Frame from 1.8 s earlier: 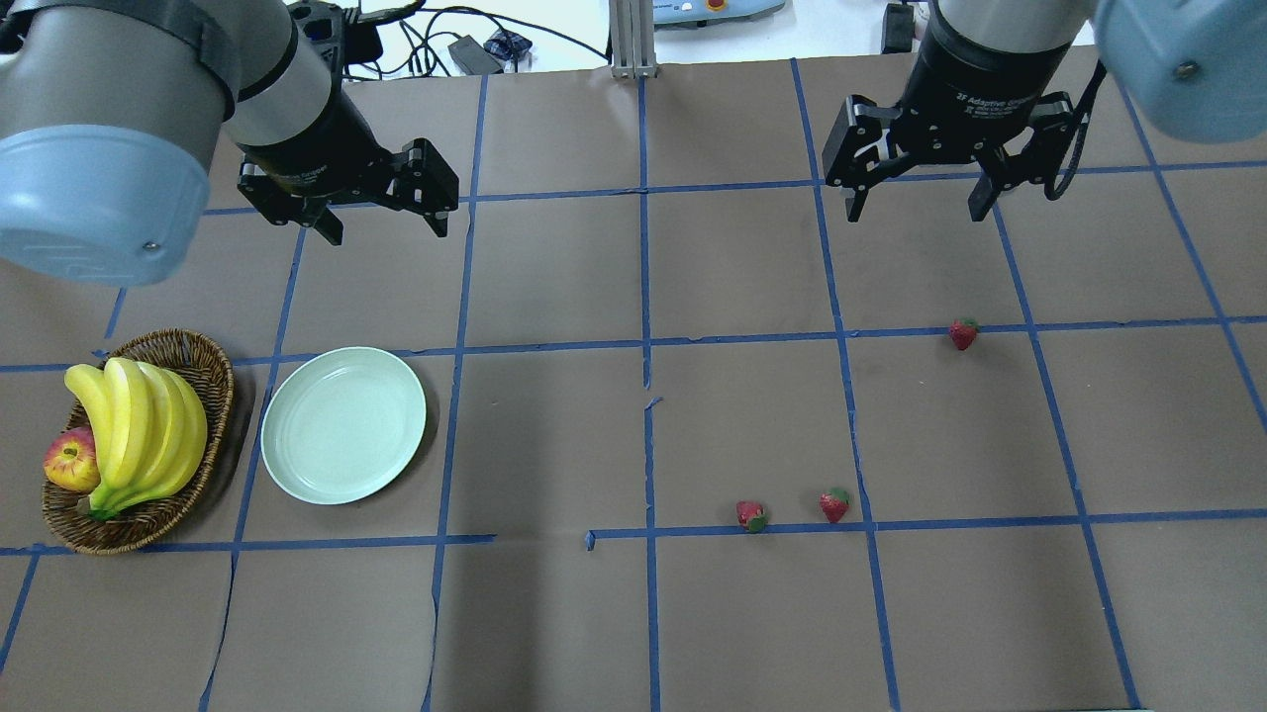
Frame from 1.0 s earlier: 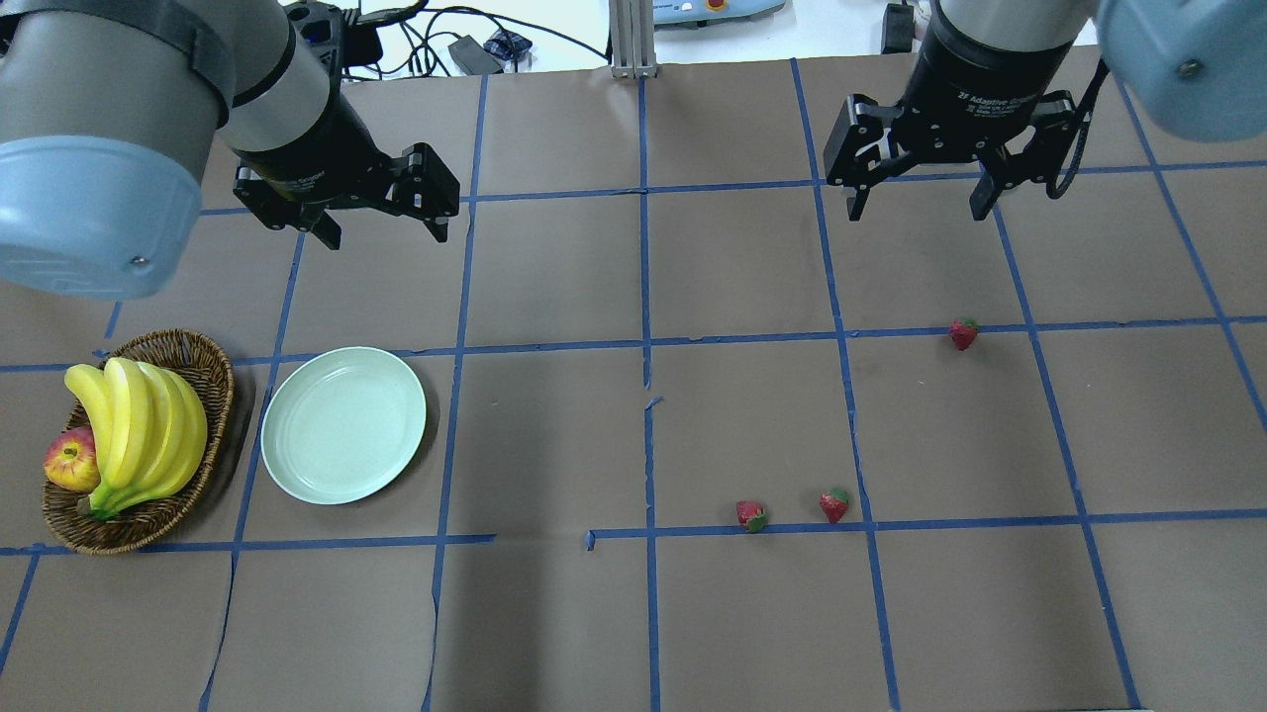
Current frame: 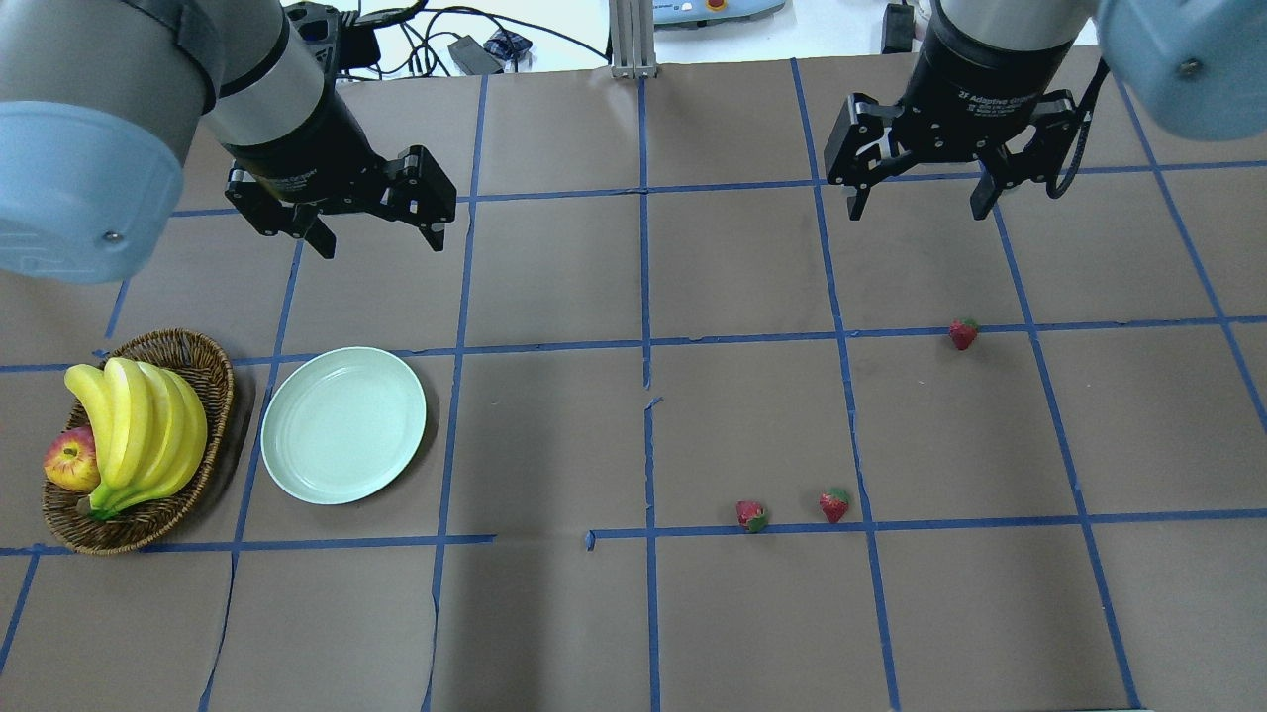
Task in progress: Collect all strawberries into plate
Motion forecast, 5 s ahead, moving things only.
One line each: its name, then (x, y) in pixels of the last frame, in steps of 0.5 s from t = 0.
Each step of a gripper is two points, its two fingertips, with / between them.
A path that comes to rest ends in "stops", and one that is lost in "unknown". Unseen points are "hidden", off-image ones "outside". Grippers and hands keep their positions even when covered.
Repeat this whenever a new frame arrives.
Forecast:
red strawberry: (962, 334) (962, 334) (962, 334) (962, 334) (962, 334) (962, 334) (962, 334) (962, 334) (964, 338) (952, 318) (798, 293)
robot's left gripper: (337, 250)/(436, 242) (336, 251)/(436, 243) (337, 252)/(436, 244) (338, 254)/(438, 246) (341, 259)/(440, 251) (347, 269)/(444, 261) stops
robot's right gripper: (857, 211)/(971, 211) (860, 211)/(973, 210) (860, 211)/(974, 210) (860, 211)/(974, 211) (889, 212)/(994, 205) (938, 257)/(1017, 242) (930, 307)/(997, 291) (934, 336)/(1000, 322) (940, 347)/(983, 338) (940, 329)/(962, 326) (783, 296)/(807, 299)

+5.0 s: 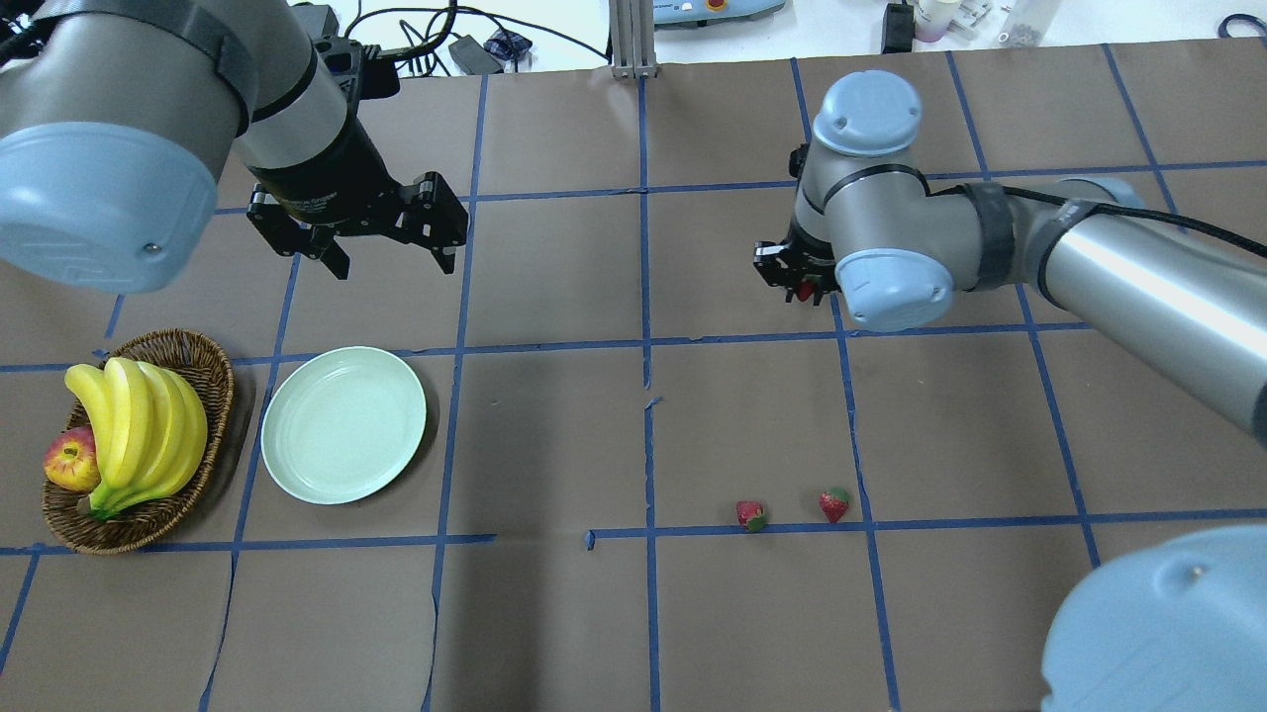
red strawberry: (804, 289) (715, 348) (626, 407) (612, 411) (616, 405) (616, 405) (616, 405) (616, 405) (616, 405) hidden hidden
red strawberry: (833, 504) (833, 504) (833, 504) (833, 504) (835, 504) (839, 504) (841, 502) (809, 463) (706, 413) (584, 445) (584, 453)
robot's right gripper: (797, 296)/(820, 298) (636, 358)/(658, 364) (590, 411)/(620, 417) (622, 384)/(695, 396) (778, 435)/(857, 434) (815, 506)/(894, 500) (829, 508)/(869, 505) (818, 471)/(846, 471) (685, 404)/(712, 409) (570, 446)/(596, 452) (560, 434)/(616, 448)

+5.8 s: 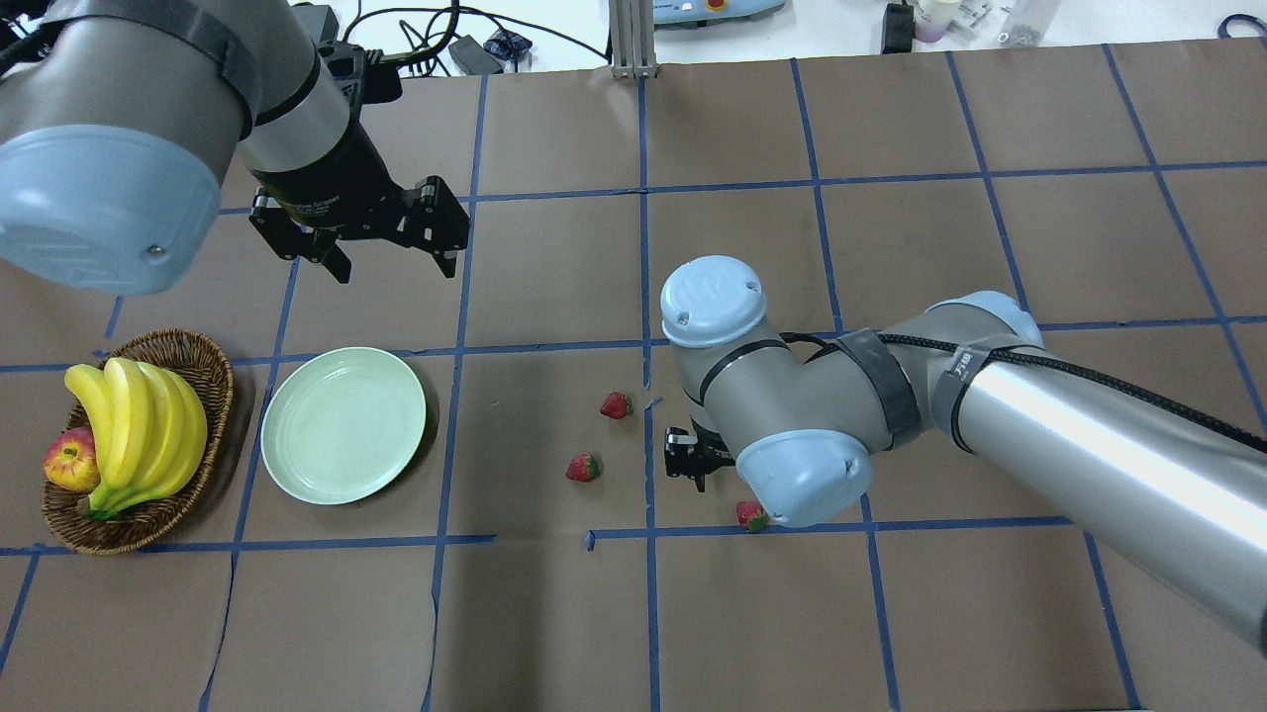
red strawberry: (752, 516) (753, 517) (752, 514) (705, 450) (611, 377) (564, 384) (552, 383) stops
robot's left gripper: (352, 275)/(448, 268) (354, 279)/(450, 272) (354, 279)/(450, 273) (354, 279)/(450, 272) (347, 276)/(443, 269) (344, 276)/(440, 270) (343, 276)/(439, 270) (344, 275)/(440, 269) (353, 280)/(448, 274) (380, 289)/(469, 284) (452, 340)/(527, 333)
robot's right gripper: (706, 482)/(785, 482) (723, 511)/(797, 510) (746, 520)/(773, 520) (697, 446)/(723, 448) (602, 375)/(626, 383) (542, 392)/(566, 400) (528, 383)/(590, 403) (708, 311)/(792, 323) (822, 260)/(924, 262) (851, 246)/(961, 240) (856, 240)/(969, 236)

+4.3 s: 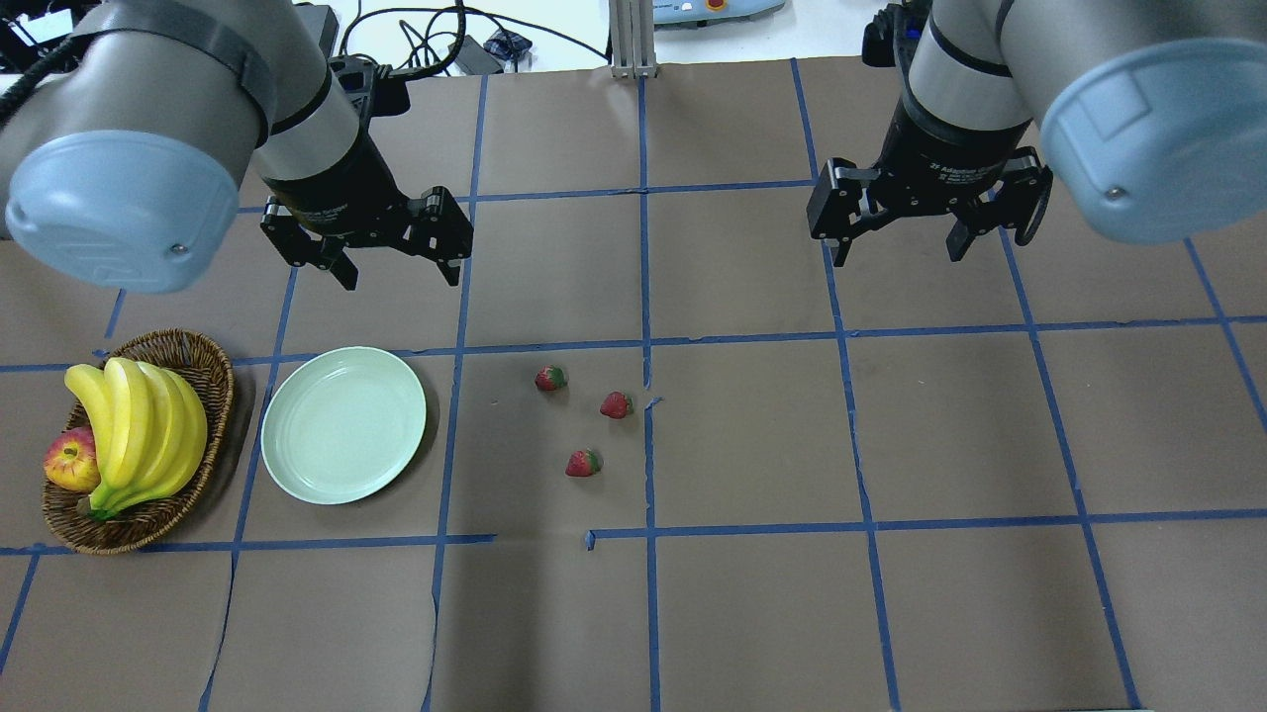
red strawberry: (584, 463) (584, 463) (584, 463) (584, 463) (584, 463) (584, 463) (584, 463) (584, 463) (584, 463) (584, 463) (553, 455)
red strawberry: (550, 378) (550, 378) (550, 378) (550, 378) (535, 372) (437, 345) (380, 411) (344, 453) hidden hidden hidden
robot's left gripper: (358, 283)/(452, 277) (422, 313)/(502, 307) (481, 357)/(551, 348) (512, 375)/(575, 370) (529, 373)/(556, 372) (424, 345)/(453, 347) (337, 397)/(369, 401) (402, 377)/(476, 381) (531, 406)/(606, 406) (556, 443)/(620, 442) (569, 456)/(604, 455)
robot's right gripper: (840, 256)/(947, 252) (856, 239)/(968, 235) stops

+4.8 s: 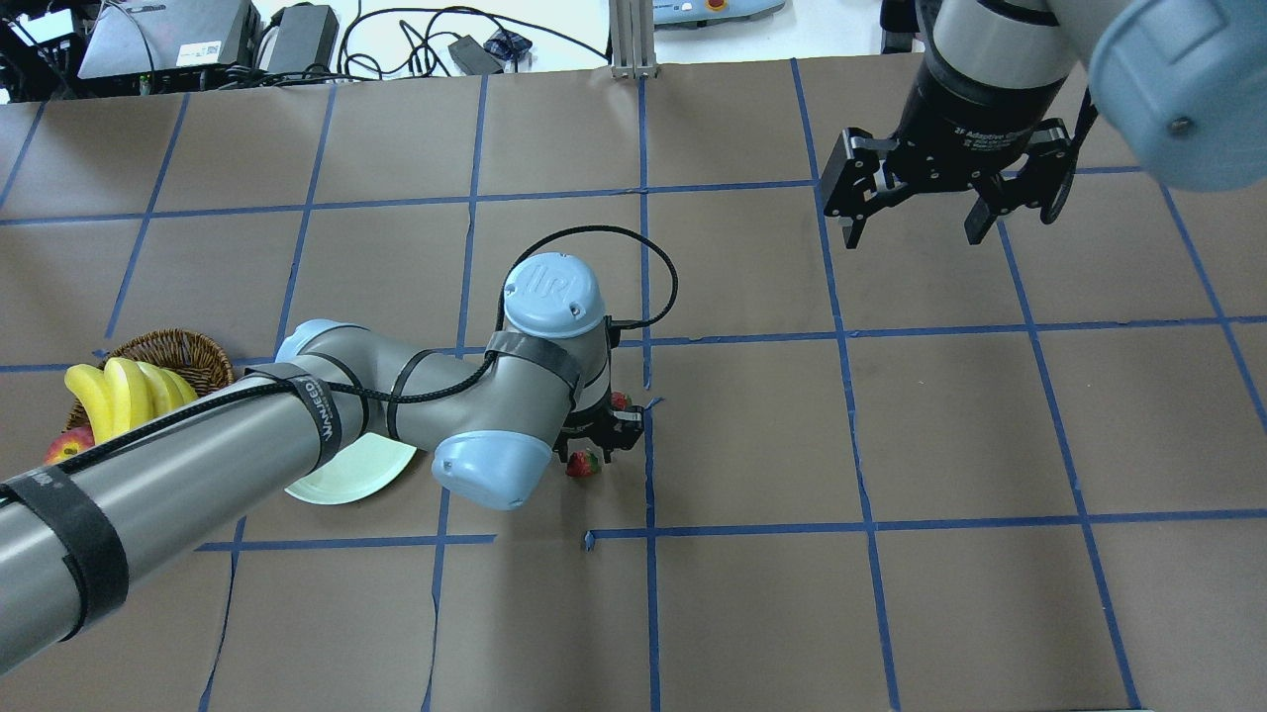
red strawberry: (616, 405) (616, 405) (616, 405) (616, 405) (616, 405) (616, 405) (615, 405) (588, 402) (474, 394) (405, 416) (378, 447)
red strawberry: (584, 463) (496, 441) (407, 418) (362, 411) (356, 418) (351, 425) stops
robot's left gripper: (559, 453)/(615, 452) (558, 439)/(584, 439) (411, 386)/(438, 387) (347, 403)/(393, 407) (457, 362)/(530, 355) (567, 374)/(637, 362) (585, 399)/(641, 391) (590, 407)/(618, 404) (466, 384)/(495, 384) (375, 410)/(403, 412) (342, 350)/(415, 354)

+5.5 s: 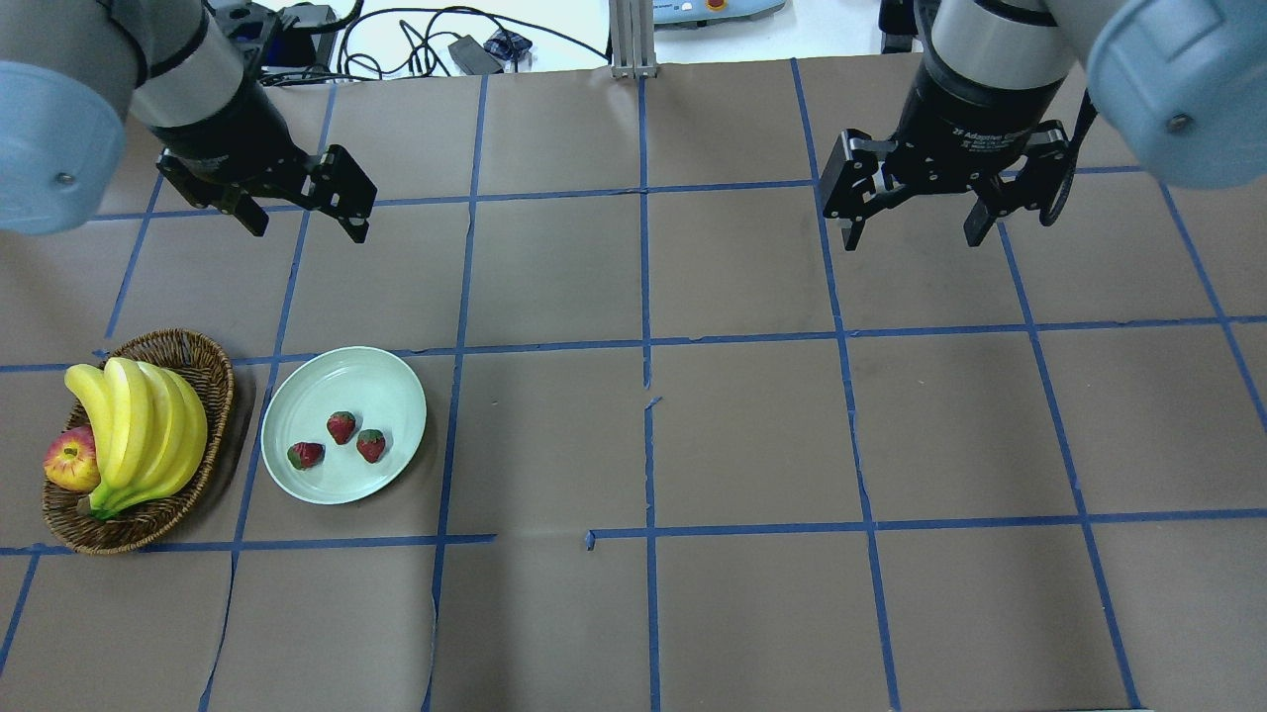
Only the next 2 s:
robot's left gripper: (270, 233)/(362, 237) (292, 220)/(394, 228) (307, 234)/(411, 232) stops
robot's right gripper: (852, 241)/(965, 238) (852, 241)/(965, 238) (855, 235)/(973, 234) (847, 222)/(963, 222) (852, 213)/(967, 211)

